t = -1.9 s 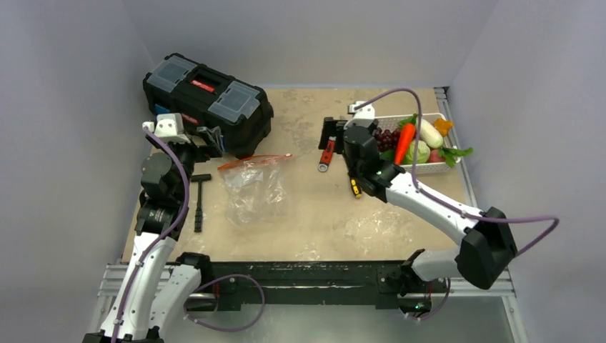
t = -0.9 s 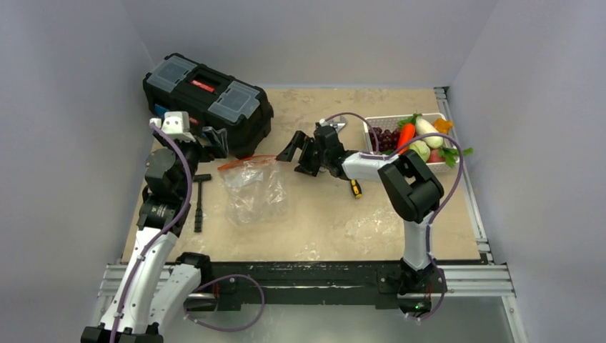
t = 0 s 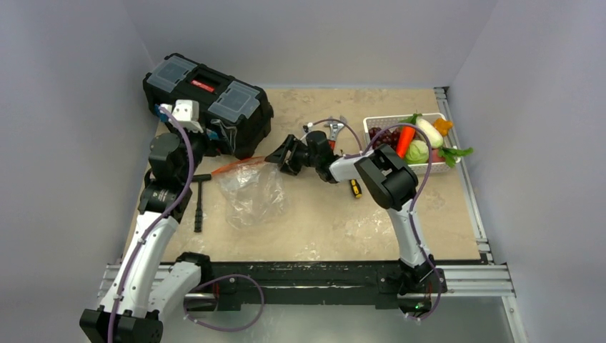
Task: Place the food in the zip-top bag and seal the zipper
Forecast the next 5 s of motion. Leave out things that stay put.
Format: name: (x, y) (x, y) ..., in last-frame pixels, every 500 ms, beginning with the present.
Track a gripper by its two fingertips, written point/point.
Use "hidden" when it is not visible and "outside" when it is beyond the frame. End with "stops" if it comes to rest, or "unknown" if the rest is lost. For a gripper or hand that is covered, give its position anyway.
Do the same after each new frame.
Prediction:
clear zip-top bag with orange zipper: (252, 191) (265, 176) (295, 157) (311, 156) (308, 164) (304, 165) (300, 169) (266, 168) (254, 171) (258, 176) (262, 178)
robot's left gripper: (205, 126)/(233, 127) (214, 126)/(241, 130) (241, 126)/(261, 131) (281, 136)/(293, 126) (282, 160)/(287, 138) (286, 154)/(289, 136) (295, 151)/(295, 150) (266, 149)/(266, 149) (267, 156)/(267, 156) (280, 165)/(280, 165) (281, 163)/(281, 163)
robot's right gripper: (265, 160)/(272, 167) (274, 156)/(274, 156) (311, 129)/(311, 129) (323, 146)/(323, 146) (322, 152)/(322, 152) (320, 154)/(320, 154) (318, 158)/(318, 158) (307, 183)/(327, 171) (306, 179)/(330, 171) (295, 173)/(313, 172) (290, 167)/(302, 166)

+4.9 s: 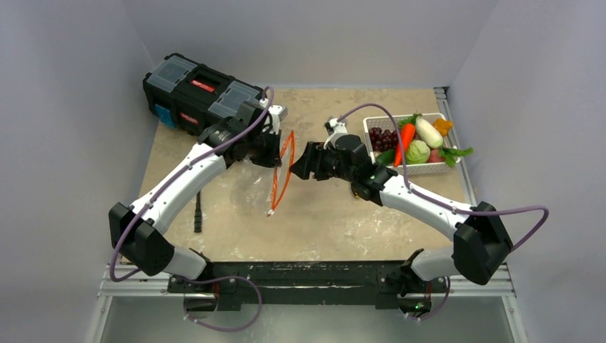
clear zip-top bag with orange zipper: (261, 178) (262, 179) (259, 182) (262, 182) (264, 182) (256, 180) (244, 180) stops
robot's left gripper: (280, 164)/(280, 164) (271, 160)/(284, 164) (255, 151)/(276, 160) (269, 160)/(287, 171) (275, 167)/(279, 170) (272, 166)/(272, 166) (261, 163)/(261, 163) stops
robot's right gripper: (291, 168)/(304, 167) (290, 163)/(290, 163) (288, 168)/(288, 168) (290, 170)/(290, 170) (289, 168)/(289, 168) (288, 178)/(288, 178) (326, 145)/(342, 148) (386, 127)/(405, 138) (394, 135)/(411, 145) (394, 144)/(406, 150) (400, 144)/(407, 147)

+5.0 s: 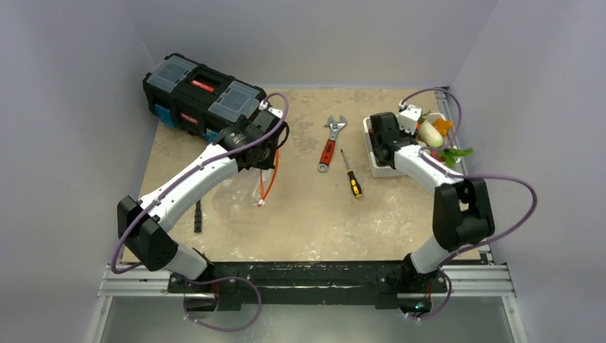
clear zip-top bag with orange zipper: (245, 180) (245, 180) (245, 180) (245, 180) (248, 180) (252, 179) (254, 178) (256, 179) (258, 180) stops
orange carrot with green leaves: (410, 138) (371, 151) (332, 163) (310, 171) (299, 177) (291, 177) (285, 173) (281, 169) (276, 165) (278, 171) (274, 177)
robot's left gripper: (264, 162)/(264, 162) (263, 161)/(263, 161) (264, 162)/(264, 162) (264, 162)/(264, 162) (266, 165)/(266, 165) (272, 166)/(272, 166) (272, 164)/(272, 164) (275, 166)/(275, 166) (276, 166)/(276, 166) (281, 163)/(281, 163) (284, 164)/(284, 164)
robot's right gripper: (401, 143)/(407, 146) (353, 123)/(359, 125) (315, 174)/(319, 174) (322, 173)/(328, 172) (305, 185)/(310, 184) (296, 185)/(302, 184) (282, 168)/(287, 171) (276, 156)/(280, 160) (276, 156)/(280, 159) (282, 167)/(287, 170) (278, 161)/(283, 163)

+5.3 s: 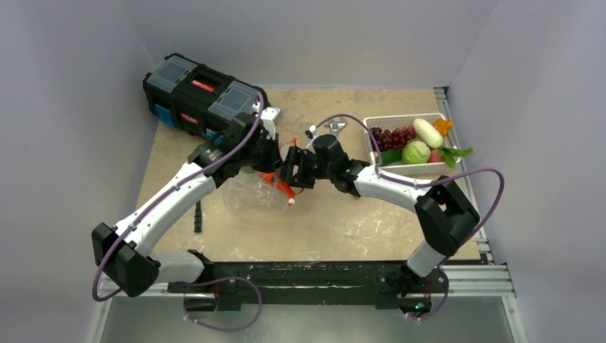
clear zip-top bag with orange zipper: (260, 182) (251, 184) (250, 187) (253, 185) (263, 181) (276, 179) (284, 174) (293, 172) (288, 178) (288, 171) (291, 165)
orange carrot with green leaves: (271, 181) (258, 183) (256, 186) (255, 185) (262, 185) (276, 185) (288, 184) (304, 186) (295, 190) (296, 182) (305, 178)
robot's left gripper: (282, 163)/(282, 163) (281, 164)/(281, 164) (282, 163)/(282, 163) (283, 164)/(283, 164) (283, 161)/(283, 161) (283, 162)/(283, 162) (284, 162)/(284, 162) (278, 168)/(278, 168) (275, 185)/(275, 185) (274, 184)/(274, 184) (269, 175)/(269, 175)
robot's right gripper: (272, 180)/(284, 184) (270, 199)/(280, 199) (264, 192)/(266, 192) (270, 192)/(272, 193) (274, 194)/(284, 194) (299, 174)/(314, 172) (302, 177)/(314, 180) (297, 157)/(297, 157) (299, 180)/(299, 180) (296, 172)/(296, 172) (299, 153)/(299, 153)

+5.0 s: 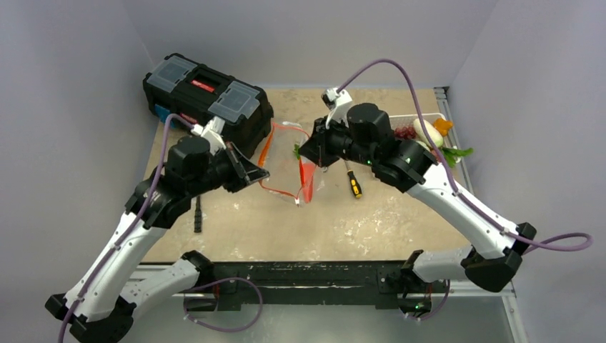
clear zip-top bag with orange zipper: (292, 164) (288, 188) (287, 188) (283, 184) (287, 193) (275, 175) (273, 187) (272, 174) (286, 168) stops
orange carrot with green leaves: (306, 176) (290, 207) (296, 206) (285, 198) (295, 200) (266, 193) (265, 206) (265, 186) (281, 190) stops
robot's left gripper: (269, 173)/(269, 173) (267, 181)/(267, 181) (263, 187)/(263, 187) (266, 182)/(266, 182) (266, 196)/(266, 196) (256, 173)/(256, 173) (254, 176)/(254, 176) (260, 162)/(260, 162) (281, 154)/(281, 154) (282, 159)/(282, 159) (282, 160)/(282, 160)
robot's right gripper: (300, 151)/(300, 151) (296, 163)/(296, 163) (297, 167)/(297, 167) (298, 163)/(298, 163) (295, 177)/(295, 177) (295, 157)/(295, 157) (293, 179)/(293, 179) (290, 166)/(304, 162) (371, 115)/(395, 123) (407, 116)/(427, 124) (414, 125)/(434, 122)

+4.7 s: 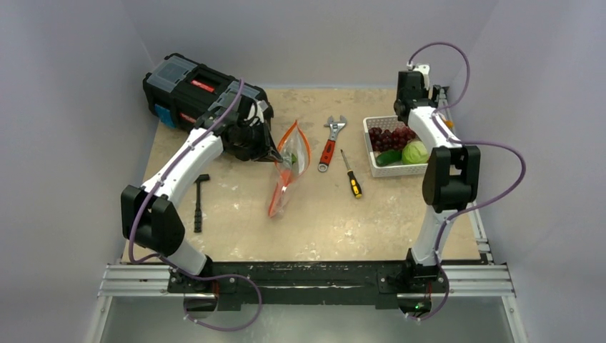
white radish with green leaves: hidden hidden (435, 137) hidden (305, 124) (296, 132) (290, 143) (287, 156) (284, 168) (281, 175) (279, 180)
robot's right gripper: (413, 109)/(433, 111) (414, 126)/(434, 122) (420, 125)/(428, 122) (413, 115)/(423, 114) (351, 94)/(361, 93) (303, 112)/(308, 105) (297, 131)/(302, 127) (293, 142)/(299, 139) (286, 156)/(294, 158) (277, 160)/(288, 163) (277, 158)/(294, 160)

